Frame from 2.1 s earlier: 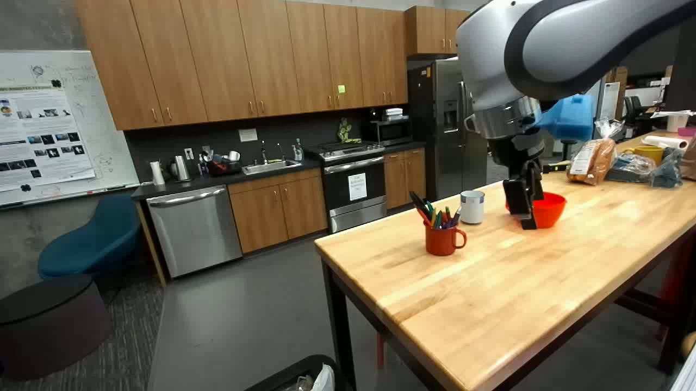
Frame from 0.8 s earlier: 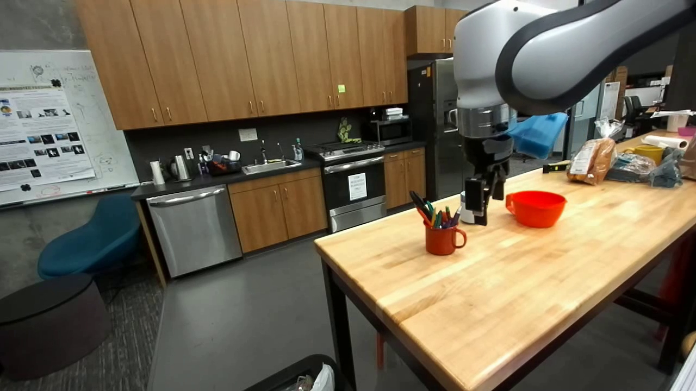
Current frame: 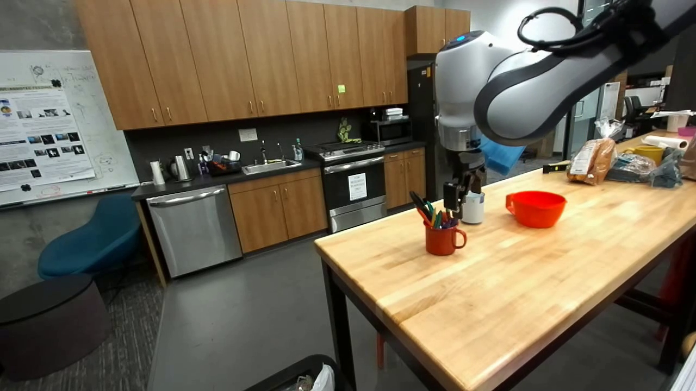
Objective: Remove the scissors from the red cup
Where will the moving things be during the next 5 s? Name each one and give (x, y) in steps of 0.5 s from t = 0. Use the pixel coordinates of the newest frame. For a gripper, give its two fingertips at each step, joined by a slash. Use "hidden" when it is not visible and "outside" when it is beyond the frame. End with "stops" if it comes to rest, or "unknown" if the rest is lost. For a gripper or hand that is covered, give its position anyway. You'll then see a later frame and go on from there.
black-handled scissors: (428, 219) (428, 219) (428, 219) (428, 219) (428, 219) (428, 219) (428, 219) (431, 219) (436, 218) (438, 217) (443, 210)
black robot gripper: (456, 218)/(476, 195) (441, 214)/(464, 192) (427, 211)/(451, 190) (415, 209)/(441, 189) (405, 204)/(431, 187) (409, 207)/(434, 191) (412, 210)/(437, 196) (417, 208)/(434, 199) (422, 204)/(429, 200) (424, 201)/(429, 199) (428, 192)/(434, 190)

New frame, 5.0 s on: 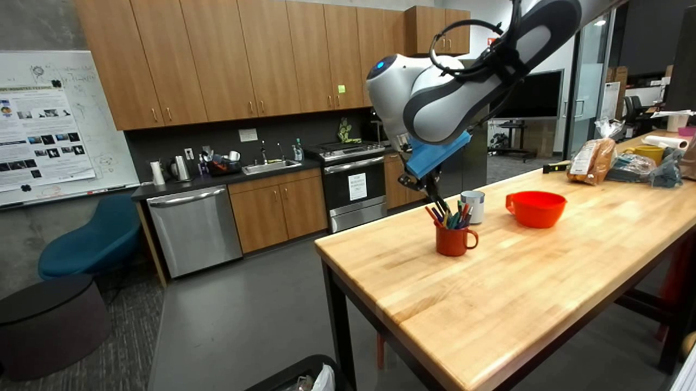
black-handled scissors: (443, 210) (443, 195) (445, 194) (446, 200) (445, 222) (445, 222) (445, 222) (445, 222) (445, 221) (448, 218) (451, 214)
black robot gripper: (428, 192)/(434, 190) (427, 180)/(433, 178) (428, 178)/(434, 176) (431, 181)/(436, 179) (432, 182)/(438, 179) (425, 189)/(448, 172) (419, 198)/(450, 178) (420, 206)/(449, 187) (426, 207)/(444, 193) (433, 201)/(439, 197) (435, 197)/(440, 194)

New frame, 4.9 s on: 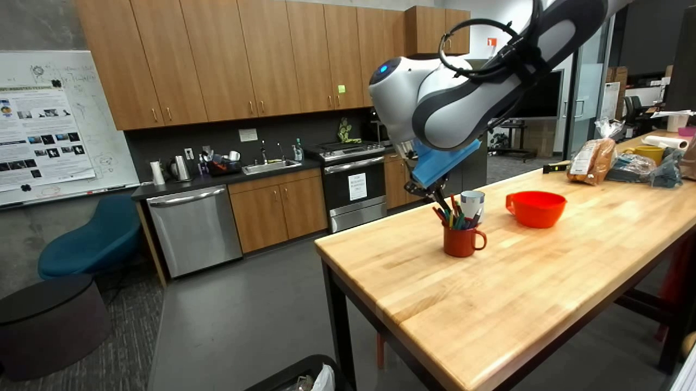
black-handled scissors: (450, 216) (452, 203) (453, 185) (442, 187) (428, 206) (435, 240) (442, 262) (441, 267) (438, 265) (431, 278) (426, 289)
black robot gripper: (435, 199)/(440, 195) (435, 186)/(440, 182) (435, 163)/(440, 160) (424, 160)/(430, 157) (410, 177)/(416, 173) (414, 214)/(421, 210) (418, 236)/(424, 233) (415, 242)/(421, 239) (410, 241)/(416, 238) (405, 242)/(418, 229) (403, 239)/(425, 218)

